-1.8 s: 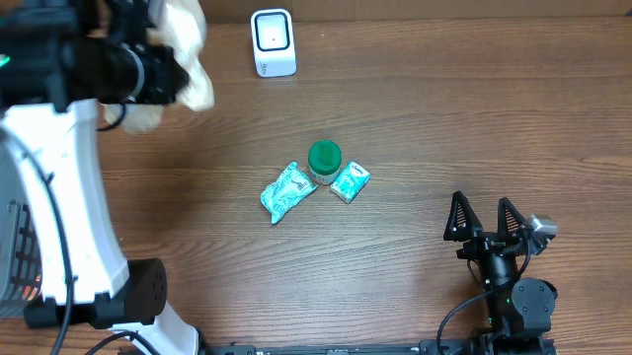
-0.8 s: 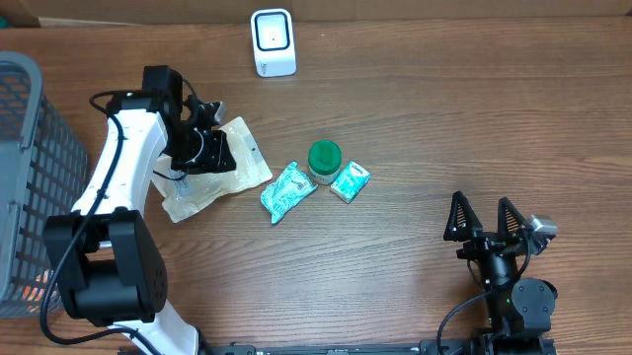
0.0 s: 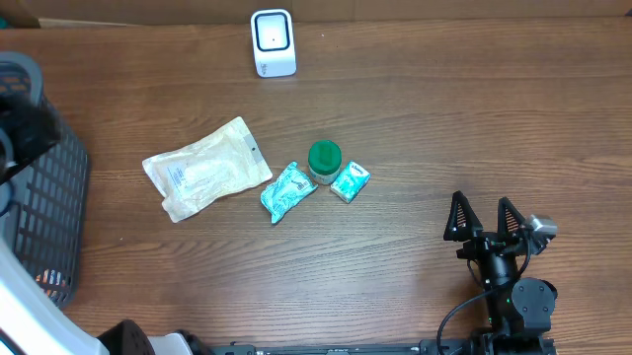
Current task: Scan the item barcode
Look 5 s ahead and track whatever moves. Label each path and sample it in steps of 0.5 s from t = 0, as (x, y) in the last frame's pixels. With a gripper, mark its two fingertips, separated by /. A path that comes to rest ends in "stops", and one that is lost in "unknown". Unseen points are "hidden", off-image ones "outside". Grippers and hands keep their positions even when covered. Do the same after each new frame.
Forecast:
small orange packet: (44, 286) (44, 286) (45, 286) (46, 287) (47, 287) (45, 284) hidden hidden (122, 82) (216, 131) (282, 158)
robot's left gripper: (25, 140)/(56, 117) outside outside outside/(6, 261) (11, 303)/(28, 267) (32, 295)/(49, 266) (38, 286)/(39, 285) (15, 254)/(15, 254) outside (247, 125)/(247, 125) (288, 128)/(288, 128)

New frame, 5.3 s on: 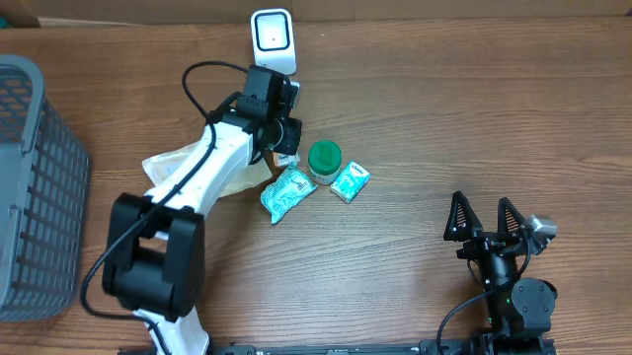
robot's left gripper: (287, 135)/(288, 135) (262, 142)/(292, 147) (183, 90)/(232, 100) (152, 95)/(195, 106) (146, 81)/(191, 94) (146, 91)/(194, 98) (139, 126)/(188, 124) (107, 132)/(157, 121) stops
robot's right gripper: (459, 195)/(501, 199) (459, 195)/(501, 199) (459, 195)/(501, 199) (459, 194)/(501, 198) (424, 211)/(461, 193) (394, 175)/(420, 164) (340, 149)/(379, 134) (342, 137)/(382, 127) (328, 138)/(372, 127) (315, 135)/(358, 121) (308, 149)/(348, 135)

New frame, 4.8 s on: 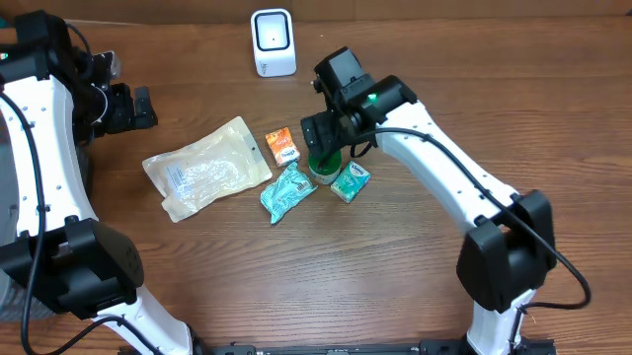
white jar with green lid: (324, 162) (324, 162) (324, 162) (326, 162) (332, 163) (338, 162) stops
robot's right gripper: (311, 143)/(352, 129) (301, 155)/(341, 140) (308, 159)/(338, 146) (313, 161)/(336, 146) (319, 164)/(339, 147) (327, 170)/(337, 146) (319, 164)/(344, 125) (319, 148)/(365, 130) (329, 133)/(374, 137) (330, 140)/(371, 147) (329, 137)/(369, 146)

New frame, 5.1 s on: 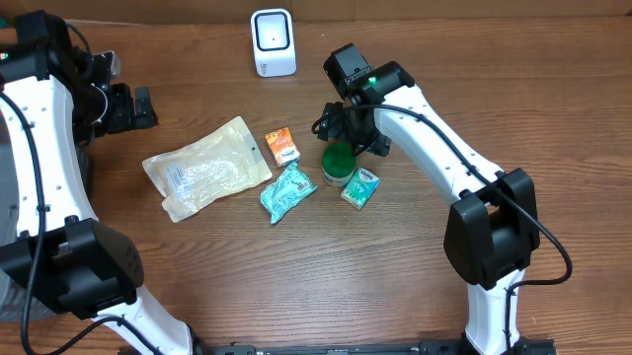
white jar with green lid: (339, 165) (339, 165) (339, 165) (342, 166) (349, 163) (357, 159) (360, 158) (360, 158) (360, 158) (361, 159) (346, 151)
robot's right gripper: (330, 137)/(369, 147) (330, 144)/(369, 154) (326, 153)/(363, 162) (330, 159)/(357, 163) (334, 166)/(355, 152) (345, 165)/(359, 143) (335, 128)/(380, 123) (340, 134)/(385, 125) (344, 152)/(383, 139) (351, 157)/(377, 148) (337, 144)/(360, 138)

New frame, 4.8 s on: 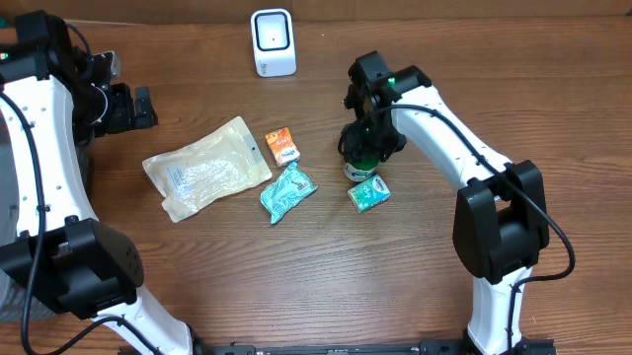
white jar with green lid: (361, 160) (324, 139) (333, 99) (323, 56) (308, 23) (296, 10) (283, 9) (285, 10) (310, 31) (364, 82) (419, 134)
robot's right gripper: (350, 158)/(374, 151) (321, 130)/(339, 127) (345, 95)/(346, 96) (313, 90)/(335, 81) (294, 1)/outside (280, 10)/outside (280, 34)/(287, 11) (274, 33)/(283, 9) (322, 19)/outside (422, 95)/(449, 92) (432, 141)/(457, 142)

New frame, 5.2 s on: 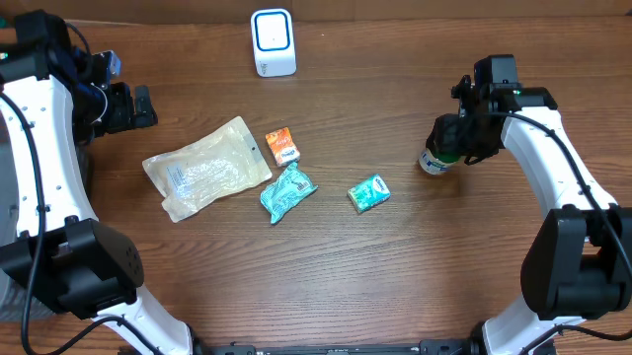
white jar with green lid: (440, 155) (441, 168) (445, 166) (447, 165) (447, 165) (447, 165) (447, 165) (447, 165) (447, 165) (451, 165) (457, 165)
small teal tissue pack: (369, 193) (369, 193) (369, 193) (369, 193) (369, 193) hidden hidden (373, 177) stops
robot's right gripper: (433, 145)/(458, 146) (434, 158)/(459, 159) (428, 157)/(472, 158) (418, 115)/(461, 122) (376, 158)/(382, 158) (360, 223)/(362, 222) (355, 211)/(357, 210) (368, 158)/(379, 157) (390, 168)/(393, 169) (421, 172)/(423, 172) (442, 175)/(444, 176)

